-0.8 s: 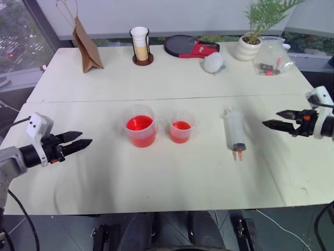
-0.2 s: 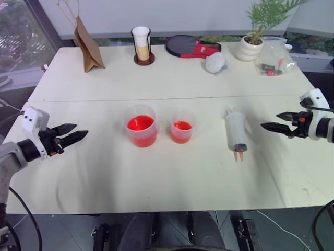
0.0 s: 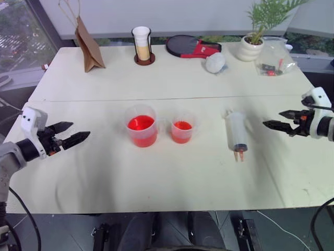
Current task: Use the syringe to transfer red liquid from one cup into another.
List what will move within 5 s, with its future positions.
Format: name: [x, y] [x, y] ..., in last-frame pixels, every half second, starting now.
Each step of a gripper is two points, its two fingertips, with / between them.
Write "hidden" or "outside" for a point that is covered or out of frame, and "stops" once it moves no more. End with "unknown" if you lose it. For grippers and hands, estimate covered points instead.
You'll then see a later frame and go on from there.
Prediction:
clear plastic syringe: [237, 131] [237, 131] [237, 131] [211, 73] [169, 31] [139, 73] [127, 99] [129, 102] [129, 101] [129, 94] [127, 78]
left gripper: [90, 132]/[74, 123] [95, 120]/[81, 102] [127, 140]/[120, 113] [110, 122]/[100, 100] [92, 105]/[79, 88] [92, 101]/[78, 82] [102, 92]/[88, 72] [122, 81]/[110, 62] [127, 75]/[122, 68] [126, 64]/[123, 59] [112, 80]/[108, 72]
right gripper: [262, 123]/[278, 113] [255, 113]/[261, 110] [227, 130]/[231, 126] [202, 61]/[210, 58] [159, 16]/[175, 10] [131, 71]/[144, 60] [120, 103]/[130, 90] [121, 107]/[131, 94] [122, 104]/[132, 93] [122, 99]/[133, 88] [119, 85]/[132, 74]

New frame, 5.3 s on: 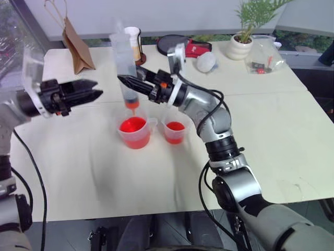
clear plastic syringe: [125, 68] [145, 63] [181, 79] [185, 81] [189, 83] [194, 71] [199, 59] [223, 70] [238, 125] [233, 134] [231, 134]
left gripper: [103, 92]/[98, 83] [112, 80]/[107, 72] [151, 55]/[147, 43] [185, 50]/[182, 37] [190, 51]/[189, 45] [176, 53]/[173, 46] [162, 56]/[158, 47] [153, 93]/[148, 79] [164, 141]/[161, 119] [144, 136]/[138, 117] [108, 121]/[97, 109]
right gripper: [117, 76]/[132, 66] [136, 65]/[153, 59] [172, 85]/[186, 78] [176, 87]/[191, 80] [179, 88]/[194, 81] [184, 74]/[200, 67] [189, 61]/[206, 53] [215, 64]/[229, 60] [228, 117]/[233, 113] [235, 120]/[244, 116] [262, 112]/[279, 107]

